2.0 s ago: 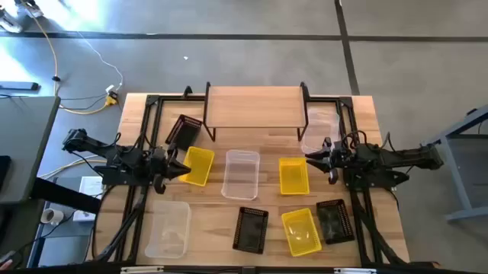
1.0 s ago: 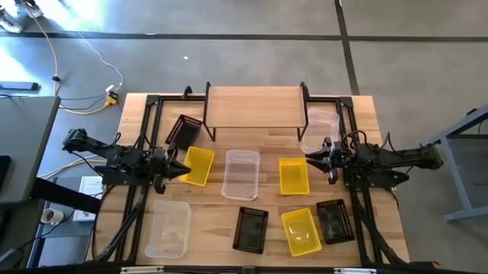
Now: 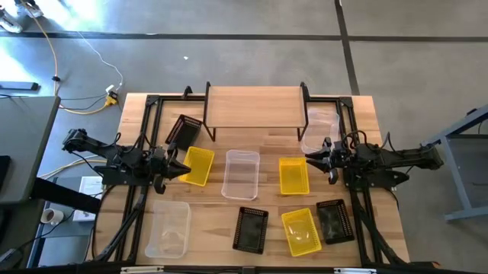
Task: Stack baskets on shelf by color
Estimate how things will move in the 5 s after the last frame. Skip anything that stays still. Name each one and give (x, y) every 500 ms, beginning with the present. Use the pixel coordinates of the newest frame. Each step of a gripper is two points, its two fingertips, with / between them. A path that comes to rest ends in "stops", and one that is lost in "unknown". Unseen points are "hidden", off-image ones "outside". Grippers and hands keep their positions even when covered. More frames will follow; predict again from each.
robot's left gripper: (191, 171)/(191, 172) (191, 170)/(191, 171) (191, 168)/(191, 169) (192, 160)/(192, 164) (187, 144)/(185, 149) (185, 140)/(184, 149) (212, 165)/(211, 176) (232, 173)/(230, 183) (236, 186)/(234, 195) (235, 195)/(233, 203) (234, 194)/(232, 202)

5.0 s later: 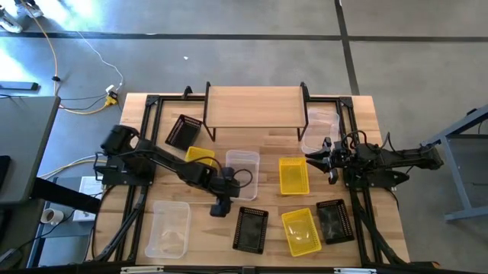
clear plastic bin: (241, 175) (244, 171) (247, 166) (242, 146) (231, 115) (223, 92) (226, 97) stops
robot's left gripper: (234, 194)/(232, 202) (233, 198)/(233, 199) (239, 194)/(239, 194) (242, 168)/(242, 168) (228, 124)/(228, 124) (220, 119)/(220, 119) (221, 123)/(221, 123) (222, 122)/(222, 122) stops

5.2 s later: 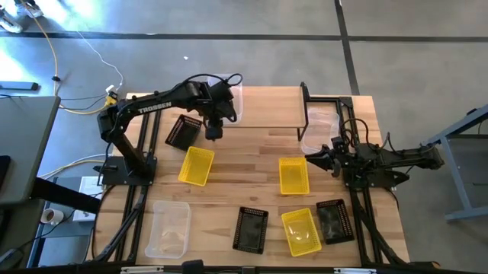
robot's left gripper: (221, 118)/(222, 124) (224, 110)/(224, 116) (221, 102)/(222, 108) (224, 122)/(223, 129) (223, 149)/(221, 156) (219, 153)/(220, 160) (218, 152)/(219, 159) (216, 151)/(217, 158) stops
robot's right gripper: (306, 159)/(305, 157) (307, 158)/(306, 156) (312, 148)/(311, 145) (304, 160)/(304, 157) (299, 181)/(299, 178) (306, 207)/(305, 203) (312, 228)/(311, 224) (314, 245)/(311, 240) (312, 246)/(309, 240) (313, 259)/(310, 250) (309, 254)/(308, 248)

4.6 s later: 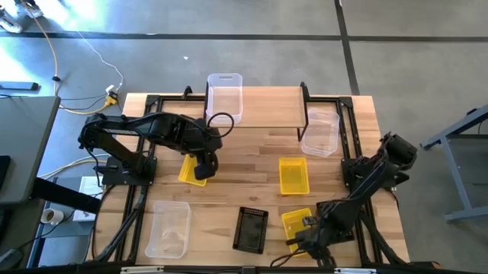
yellow basket: (301, 231) (300, 230) (295, 233) (286, 185) (287, 127) (297, 97) (292, 100) (290, 103) stops
robot's right gripper: (312, 258)/(309, 249) (309, 253)/(309, 250) (303, 254)/(303, 254) (287, 208)/(287, 208) (291, 141)/(291, 141) (301, 118)/(301, 118) (294, 123)/(294, 123) (293, 121)/(293, 121) (296, 122)/(296, 122) (298, 121)/(298, 117) (301, 122)/(302, 117)

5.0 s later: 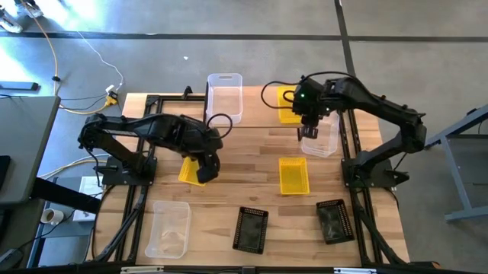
black basket: (251, 230) (251, 230) (251, 230) (251, 230) (251, 230) (251, 230) (247, 230) (243, 233) (249, 222) (258, 200) (263, 186)
robot's left gripper: (216, 156)/(218, 163) (226, 182)/(227, 190) (226, 216)/(226, 224) (237, 240)/(235, 249) (237, 235)/(237, 242) (236, 221)/(240, 226) (234, 218)/(238, 223) (236, 220)/(238, 223) (241, 215)/(241, 215) (250, 186)/(250, 186) (252, 178)/(252, 178)
robot's right gripper: (301, 122)/(302, 117) (289, 125)/(292, 121) (286, 132)/(289, 128) (286, 133)/(289, 129) (286, 133)/(289, 129) (285, 137)/(289, 134) (286, 139)/(289, 136) (286, 141)/(289, 137) (287, 163)/(289, 159) (287, 194)/(287, 188) (284, 207)/(282, 201)

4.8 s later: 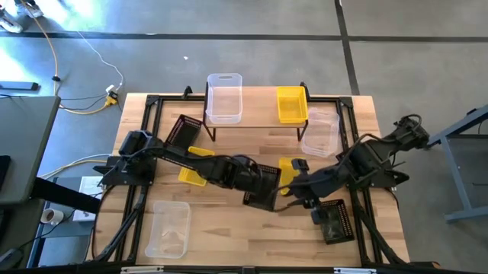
black basket: (262, 187) (264, 184) (266, 182) (267, 179) (269, 178) (269, 176) (269, 175) (270, 175) (270, 176) (272, 182) (272, 189)
robot's left gripper: (251, 180)/(251, 180) (252, 178)/(252, 178) (254, 177)/(254, 177) (257, 175)/(257, 175) (258, 174)/(258, 174) (259, 173)/(259, 173) (259, 172)/(259, 172) (258, 171)/(262, 172) (256, 171)/(261, 173) (256, 169)/(260, 172) (249, 156)/(253, 159)
robot's right gripper: (288, 204)/(286, 198) (278, 214)/(274, 206) (271, 210)/(268, 202) (272, 205)/(270, 197) (273, 201)/(272, 195) (272, 199)/(272, 196) (272, 196)/(272, 196) (273, 197)/(273, 197) (274, 198)/(274, 198) (279, 202)/(279, 202) (278, 201)/(278, 201)

